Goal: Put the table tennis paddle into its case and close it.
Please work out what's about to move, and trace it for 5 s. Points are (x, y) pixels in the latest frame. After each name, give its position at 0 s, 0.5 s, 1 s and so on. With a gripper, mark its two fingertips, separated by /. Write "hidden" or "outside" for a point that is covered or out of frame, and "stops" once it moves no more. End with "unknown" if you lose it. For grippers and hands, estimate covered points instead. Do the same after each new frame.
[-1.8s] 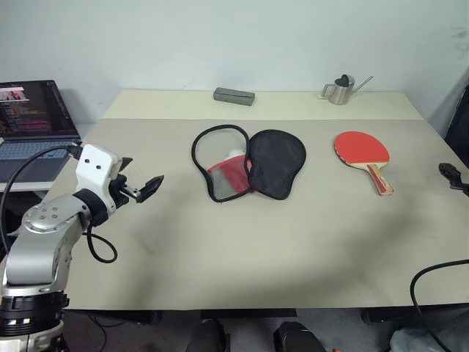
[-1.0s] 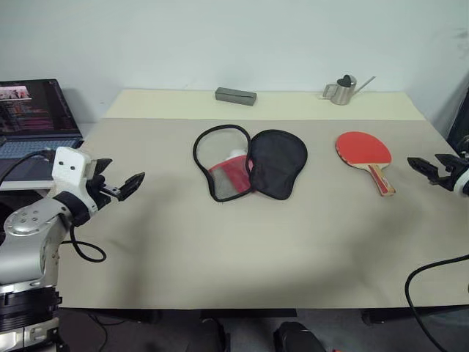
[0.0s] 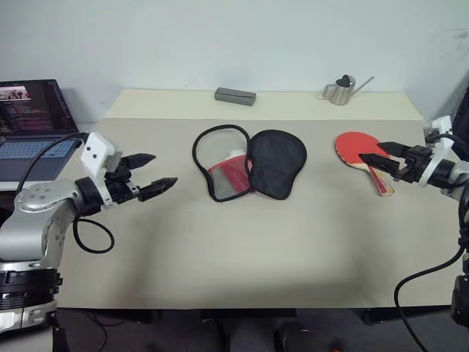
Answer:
red and black paddle case: (248, 162) (247, 162) (246, 161) (248, 163) (254, 166) (260, 169) (267, 177) (274, 185) (278, 188) (282, 190) (282, 191)
left gripper: (177, 178)/(156, 156) (190, 177)/(171, 152) (202, 175)/(187, 148) (208, 177)/(195, 148) (210, 186)/(200, 157) (213, 195)/(205, 165) (220, 205)/(215, 172) (227, 213)/(225, 178) (229, 215)/(228, 180) (230, 215)/(229, 180) (234, 211)/(231, 177)
right gripper: (358, 155)/(377, 144) (324, 163)/(340, 156) (289, 171)/(303, 168) (277, 178)/(289, 178) (289, 182)/(297, 183) (301, 186)/(305, 188) (312, 197)/(314, 199) (319, 207)/(322, 209) (325, 210)/(327, 212) (333, 207)/(345, 207) (347, 188)/(370, 185)

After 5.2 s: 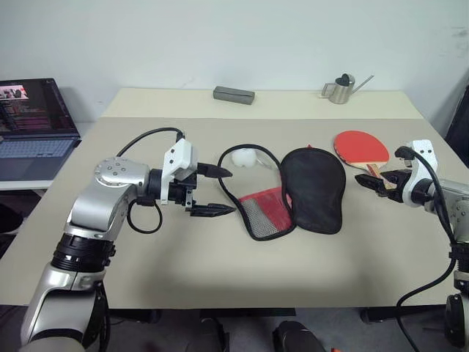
red table tennis paddle: (364, 155) (364, 155) (363, 155) (361, 155) (360, 155) (350, 160) (341, 165) stops
left gripper: (236, 209)/(233, 175) (240, 198)/(235, 164) (239, 196)/(233, 163) (238, 194)/(231, 161) (233, 188)/(224, 157) (225, 187)/(215, 157) (217, 186)/(207, 156) (222, 189)/(214, 158) (227, 193)/(223, 160) (232, 196)/(229, 161) (232, 194)/(229, 161)
right gripper: (355, 177)/(379, 173) (354, 170)/(379, 166) (358, 172)/(379, 168) (361, 174)/(379, 169) (364, 175)/(377, 170) (364, 179)/(374, 176) (363, 183)/(371, 181) (362, 186)/(369, 184) (350, 186)/(360, 184) (339, 187)/(353, 184) (332, 190)/(354, 185)

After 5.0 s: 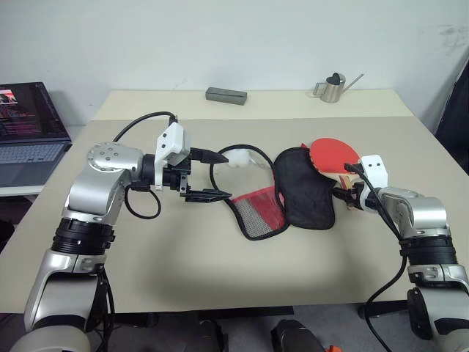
red table tennis paddle: (338, 165) (335, 164) (360, 154) (313, 146) (305, 159) (311, 170) (309, 174) (307, 177) (306, 177) (306, 177) (311, 178)
left gripper: (232, 194)/(229, 161) (232, 194)/(229, 160) (230, 191)/(225, 157) (216, 187)/(211, 154) (214, 186)/(209, 152) (213, 183)/(209, 150) (213, 183)/(209, 150) (213, 183)/(209, 150) (208, 182)/(200, 152) (188, 179)/(174, 157) (192, 170)/(189, 165)
right gripper: (331, 191)/(355, 186) (339, 187)/(352, 185) (361, 177)/(374, 175) (316, 172)/(329, 168) (307, 185)/(319, 181) (310, 198)/(322, 194) (307, 204)/(320, 199) (302, 206)/(318, 202) (302, 192)/(317, 182) (310, 174)/(324, 157) (309, 176)/(320, 157)

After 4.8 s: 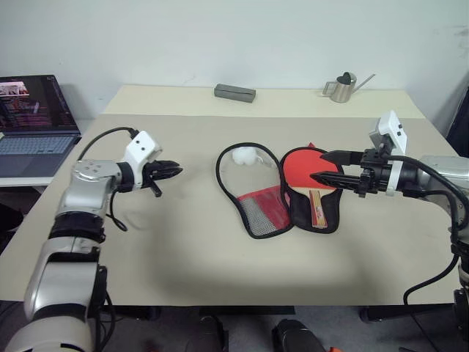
red and black paddle case: (280, 190) (281, 189) (287, 187) (302, 186) (313, 188) (313, 188) (312, 188) (311, 187) (308, 186) stops
left gripper: (182, 169)/(180, 164) (210, 170)/(207, 166) (239, 165)/(237, 162) (287, 159)/(284, 156) (322, 161)/(320, 158) (271, 162)/(269, 159) (252, 166)/(251, 162) (254, 166)/(252, 163) (252, 171)/(251, 168) (249, 180)/(248, 176) (245, 187)/(244, 183)
right gripper: (310, 175)/(320, 156) (308, 179)/(319, 159) (312, 181)/(323, 161) (331, 179)/(343, 158) (348, 177)/(362, 157) (334, 188)/(353, 172) (325, 193)/(346, 182) (322, 195)/(341, 192) (316, 194)/(330, 196) (308, 191)/(317, 194) (309, 193)/(315, 197)

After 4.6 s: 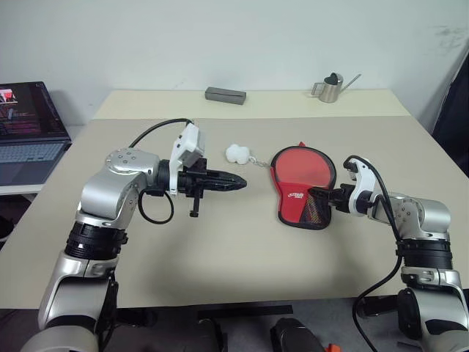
red table tennis paddle: (304, 177) (304, 178) (304, 180) (306, 186) (311, 200) (317, 216) (323, 229) (321, 230) (318, 228) stops
red and black paddle case: (304, 186) (304, 187) (305, 188) (307, 195) (313, 211) (319, 227) (325, 240) (324, 241) (320, 239) stops
white zipper charm: (238, 154) (238, 154) (239, 154) (243, 155) (256, 159) (265, 167) (274, 175) (274, 176) (271, 176) stops
left gripper: (247, 185)/(245, 181) (245, 187)/(244, 184) (243, 190)/(242, 186) (242, 196)/(241, 193) (241, 216)/(239, 212) (243, 229)/(242, 225) (247, 241)/(246, 236) (247, 241)/(246, 237) (247, 230)/(246, 226) (225, 184)/(224, 181) (219, 167)/(215, 164)
right gripper: (308, 191)/(315, 194) (309, 194)/(315, 197) (311, 197)/(315, 200) (313, 205)/(316, 207) (320, 222)/(323, 224) (328, 239)/(331, 241) (335, 253)/(338, 256) (335, 253)/(341, 254) (344, 229)/(358, 222) (307, 213)/(323, 189) (294, 210)/(309, 191)

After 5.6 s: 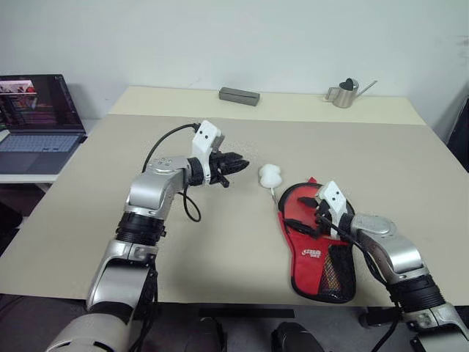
white zipper charm: (270, 176) (270, 176) (273, 176) (277, 176) (271, 172) (265, 169) (265, 164) (276, 155) (284, 153) (281, 153) (298, 164)
left gripper: (250, 162)/(243, 156) (268, 173)/(253, 161) (278, 180)/(262, 166) (281, 184)/(271, 172) (274, 179)/(266, 170) (267, 173)/(262, 168) (267, 169)/(262, 165) (278, 159)/(274, 155) (287, 157)/(282, 153) (283, 156)/(279, 151) (301, 165)/(297, 161)
right gripper: (283, 221)/(297, 199) (279, 219)/(294, 199) (282, 219)/(299, 200) (294, 221)/(312, 202) (291, 219)/(309, 201) (288, 217)/(306, 199) (289, 221)/(307, 202) (296, 230)/(314, 210) (296, 230)/(314, 210) (298, 236)/(316, 215) (298, 237)/(317, 216)

